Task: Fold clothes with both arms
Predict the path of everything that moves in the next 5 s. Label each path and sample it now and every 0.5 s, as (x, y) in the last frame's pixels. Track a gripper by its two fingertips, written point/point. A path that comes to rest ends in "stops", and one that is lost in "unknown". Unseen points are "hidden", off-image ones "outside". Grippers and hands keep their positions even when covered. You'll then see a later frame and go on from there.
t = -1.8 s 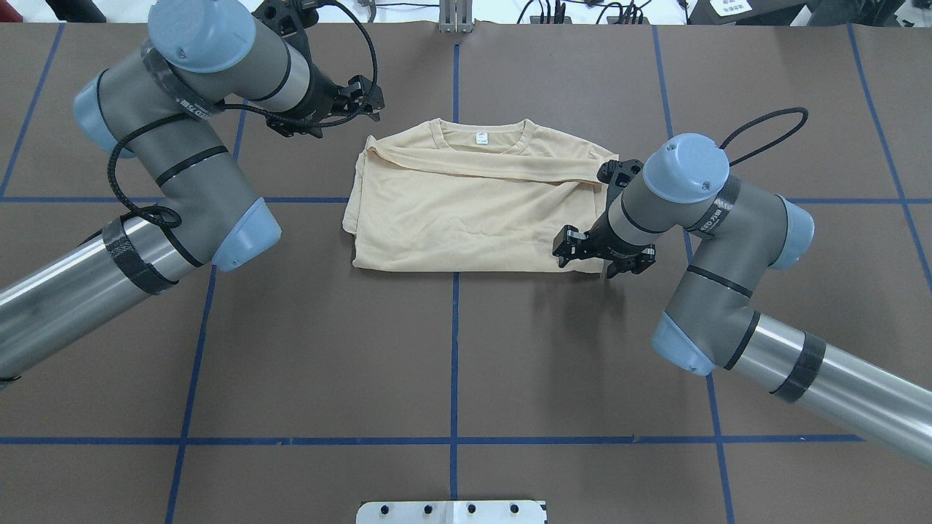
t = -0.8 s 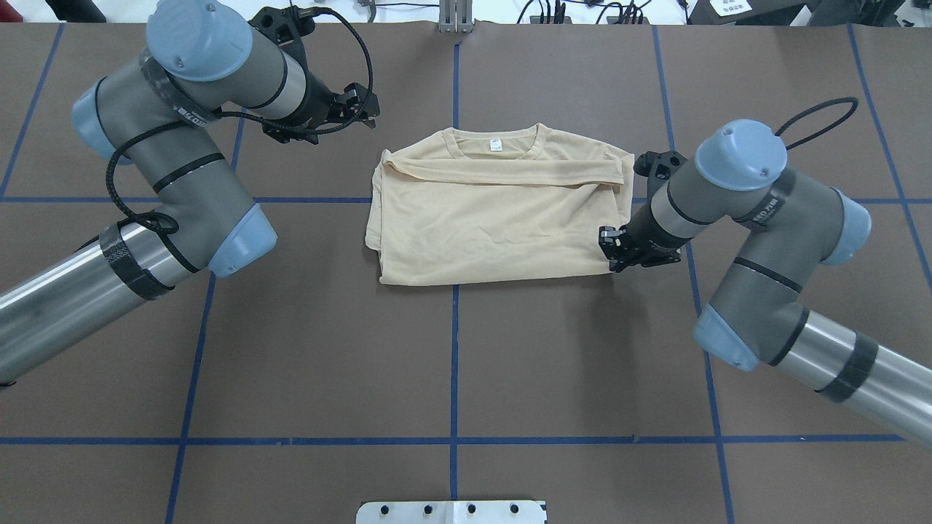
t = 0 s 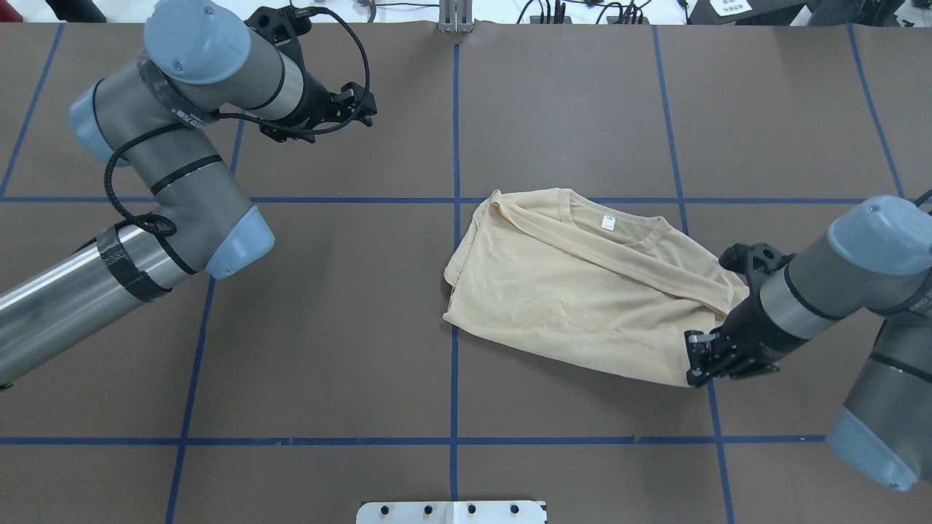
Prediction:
cream T-shirt: (585, 285) (584, 324) (602, 396) (606, 409) stops
robot's left gripper: (314, 136)/(367, 121) (297, 143)/(349, 129) (287, 147)/(339, 132) (297, 162)/(349, 149) (356, 243)/(409, 227) (413, 350)/(466, 331) (431, 376)/(480, 361) (447, 374)/(491, 361) (451, 373)/(490, 361) (456, 372)/(490, 361) (462, 371)/(491, 362)
robot's right gripper: (689, 377)/(691, 377) (654, 495)/(656, 495) outside (624, 491)/(666, 502) (605, 348)/(662, 366) (620, 264)/(672, 273) (617, 241)/(668, 248) stops

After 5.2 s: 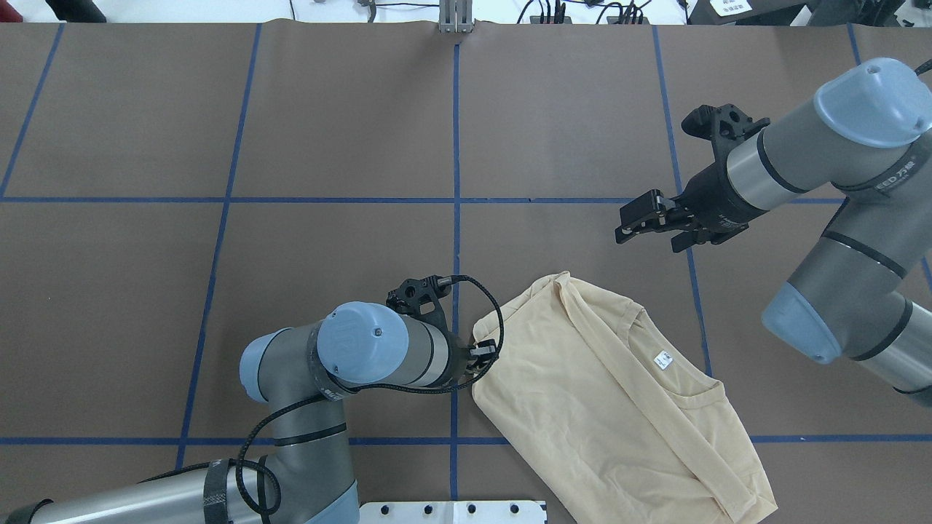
cream T-shirt: (606, 409) (606, 401) (573, 373) (539, 340) (510, 301) (490, 266) (484, 252) stops
robot's left gripper: (473, 367)/(484, 364) (475, 346)/(476, 346) (451, 284)/(453, 283) (433, 238)/(434, 237) (421, 185)/(422, 185) (420, 148)/(421, 148) (418, 133)/(419, 133) (401, 120)/(427, 108) (333, 137)/(380, 120) (305, 153)/(354, 138) (302, 156)/(352, 141)
robot's right gripper: (619, 238)/(670, 246) (620, 238)/(672, 246) (623, 235)/(675, 243) (624, 232)/(675, 241) (623, 231)/(675, 240) (624, 230)/(676, 239) (624, 230)/(676, 239) (618, 225)/(670, 233) (571, 233)/(626, 232) (504, 266)/(561, 256) (493, 303)/(547, 291)

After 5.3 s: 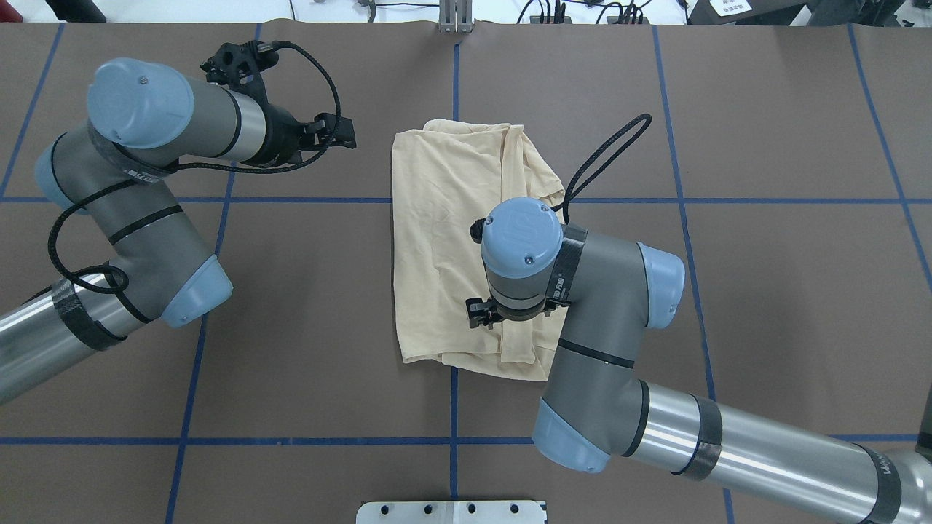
robot's left gripper: (303, 156)/(352, 142) (304, 158)/(353, 144) (306, 159)/(355, 144) (310, 158)/(359, 143) (311, 157)/(360, 142) (309, 159)/(358, 144) (310, 161)/(359, 146) (313, 166)/(362, 151) stops
robot's right gripper: (492, 323)/(544, 311) (497, 347)/(544, 335) (510, 349)/(557, 336) (542, 345)/(588, 331) (547, 344)/(594, 329) (518, 338)/(563, 322) (515, 329)/(543, 318) (524, 321)/(543, 314) (526, 319)/(538, 314) (536, 317)/(536, 317) (563, 325)/(564, 325)

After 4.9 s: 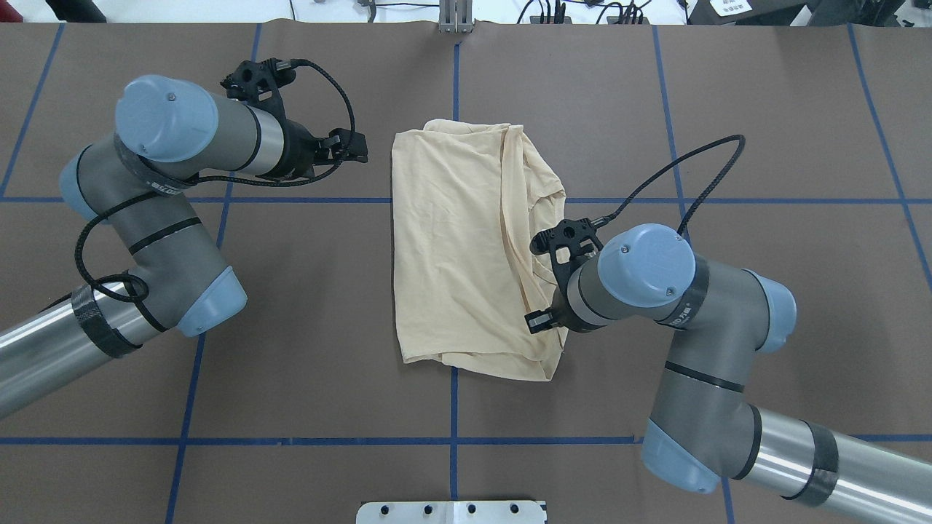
robot's left gripper: (315, 171)/(364, 156) (316, 172)/(365, 158) (317, 171)/(366, 157) (318, 171)/(367, 156) (319, 170)/(368, 156) (320, 170)/(368, 157) (322, 170)/(370, 156) (322, 170)/(370, 156) (325, 170)/(372, 155) (334, 171)/(381, 153) (346, 176)/(394, 158)
robot's right gripper: (557, 323)/(557, 323) (570, 335)/(571, 335) (549, 328)/(582, 321) (527, 274)/(579, 260) (538, 231)/(586, 213) (519, 217)/(565, 200) (530, 213)/(576, 196) (552, 198)/(598, 180) (573, 189)/(618, 171) (558, 190)/(605, 174) (537, 187)/(584, 174)

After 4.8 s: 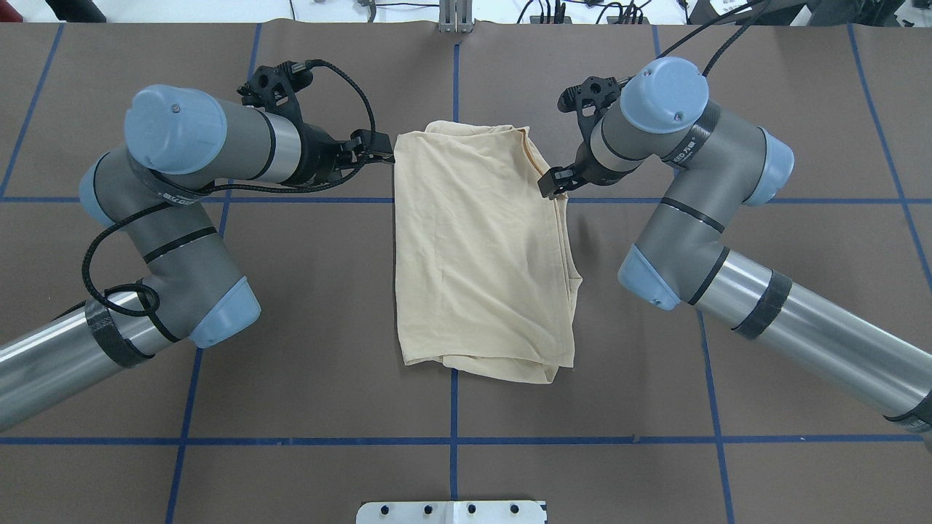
robot's left gripper: (343, 175)/(390, 157) (348, 173)/(395, 155) (353, 170)/(401, 152) (353, 168)/(402, 150) (351, 169)/(399, 151) (371, 220)/(419, 198) (392, 312)/(439, 285) (388, 345)/(435, 319) (381, 356)/(428, 332) (394, 365)/(435, 345) (400, 366)/(436, 348)
robot's right gripper: (551, 193)/(598, 180) (514, 169)/(560, 156) (518, 159)/(563, 146) (544, 152)/(589, 138) (555, 142)/(600, 127) (563, 161)/(610, 153) (593, 205)/(642, 203) (608, 246)/(658, 244) (610, 260)/(661, 258) stops

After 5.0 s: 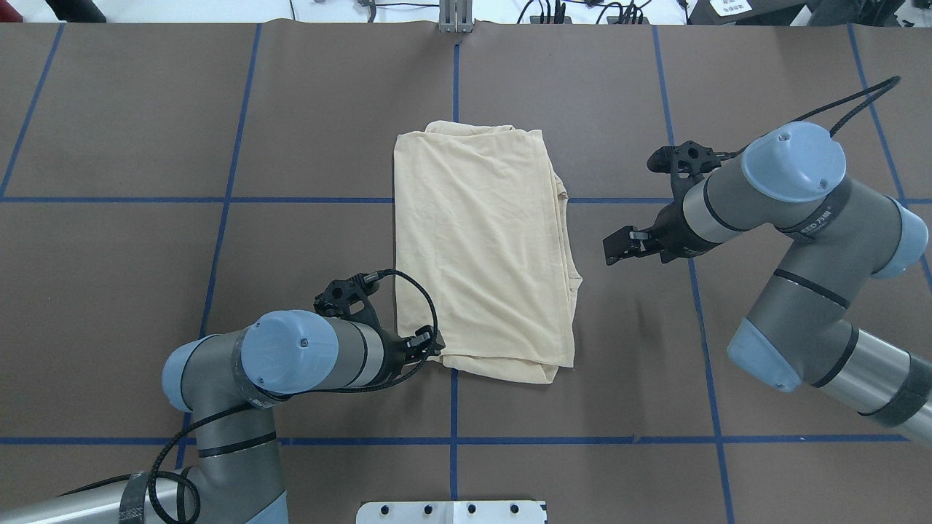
robot's left gripper: (400, 366)/(436, 348) (401, 365)/(436, 349) (405, 364)/(437, 348) (409, 363)/(437, 349) (425, 356)/(428, 355) (418, 355)/(431, 349) (408, 352)/(434, 340) (408, 351)/(433, 339) (410, 351)/(435, 339) (420, 349)/(443, 338) (432, 343)/(433, 342)

